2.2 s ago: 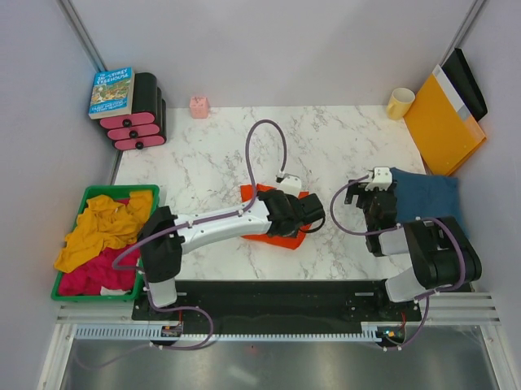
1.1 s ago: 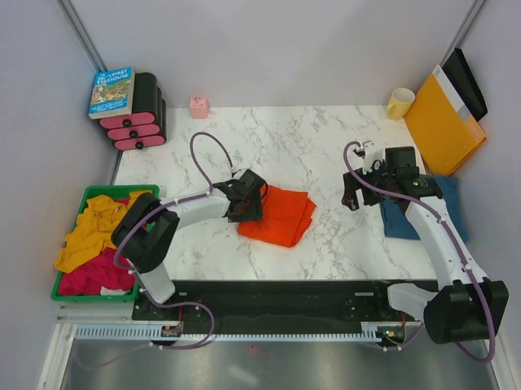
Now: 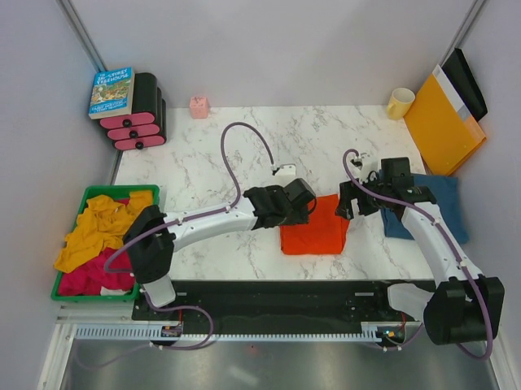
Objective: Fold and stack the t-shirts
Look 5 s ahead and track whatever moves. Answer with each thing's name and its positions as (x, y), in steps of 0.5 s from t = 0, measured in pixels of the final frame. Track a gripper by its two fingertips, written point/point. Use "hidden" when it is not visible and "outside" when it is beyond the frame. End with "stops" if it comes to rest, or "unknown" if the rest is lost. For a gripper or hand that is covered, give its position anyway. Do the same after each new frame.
folded orange t-shirt: (314, 227) (314, 227) (317, 219) (324, 210) (318, 200) (314, 197) (314, 197) (328, 193) (341, 190) (357, 187) (393, 184)
robot's left gripper: (283, 216)/(303, 216) (302, 230)/(302, 230) (299, 225)/(299, 225) (315, 214)/(315, 214) (302, 203)/(302, 203) (300, 201)/(300, 201) (300, 201)/(300, 201) (299, 201)/(299, 201) (285, 207)/(295, 205) (278, 226)/(288, 226) (278, 238)/(288, 238)
robot's right gripper: (336, 212)/(356, 204) (336, 213)/(356, 208) (330, 219)/(349, 218) (333, 219)/(352, 219) (333, 202)/(352, 204) (329, 193)/(347, 198) (317, 191)/(333, 194) (327, 200)/(327, 200) (345, 191)/(345, 191) (370, 179)/(370, 179) (406, 175)/(406, 175)

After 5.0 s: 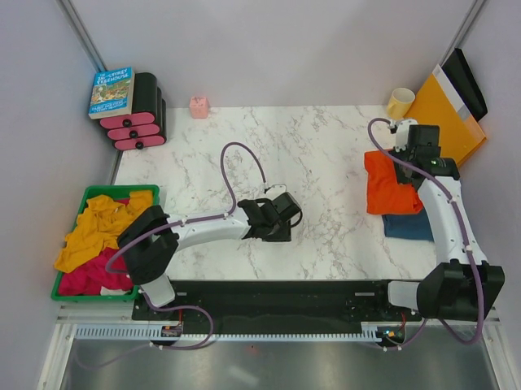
folded orange t-shirt: (392, 184) (409, 190) (411, 195) (408, 195) (391, 180) (359, 179) (364, 201) (379, 206) (392, 205) (406, 193) (415, 192)
robot's left gripper: (278, 237)/(288, 237) (280, 241)/(290, 241) (283, 248)/(292, 249) (283, 251)/(292, 252) (287, 254)/(295, 255) (289, 257)/(297, 258) stops
robot's right gripper: (404, 175)/(404, 175) (426, 183)/(426, 183) (432, 199)/(432, 199) (432, 194)/(432, 194) (410, 175)/(410, 175) (363, 171)/(363, 171) (372, 198)/(372, 198) (396, 198)/(396, 198) (410, 197)/(410, 197) (423, 183)/(423, 183) (430, 182)/(430, 182)

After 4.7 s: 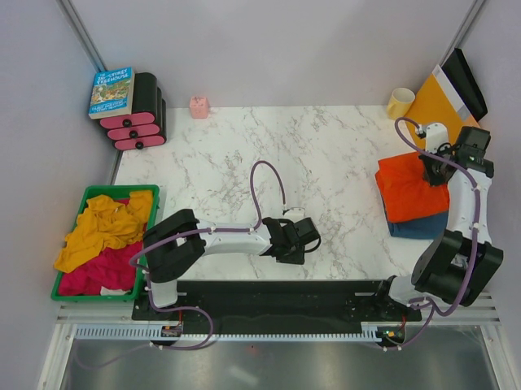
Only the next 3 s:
folded orange t-shirt: (413, 187) (416, 197) (419, 200) stops
robot's left gripper: (291, 260)/(300, 261) (292, 261)/(300, 261) (295, 262)/(303, 262) (296, 262)/(305, 263) (299, 262)/(308, 263) (300, 264)/(309, 265) (303, 269)/(312, 271)
robot's right gripper: (427, 176)/(427, 176) (434, 190)/(434, 190) (441, 199)/(441, 199) (434, 179)/(462, 179) (429, 193)/(429, 193) (422, 199)/(425, 199) (414, 168)/(443, 161)

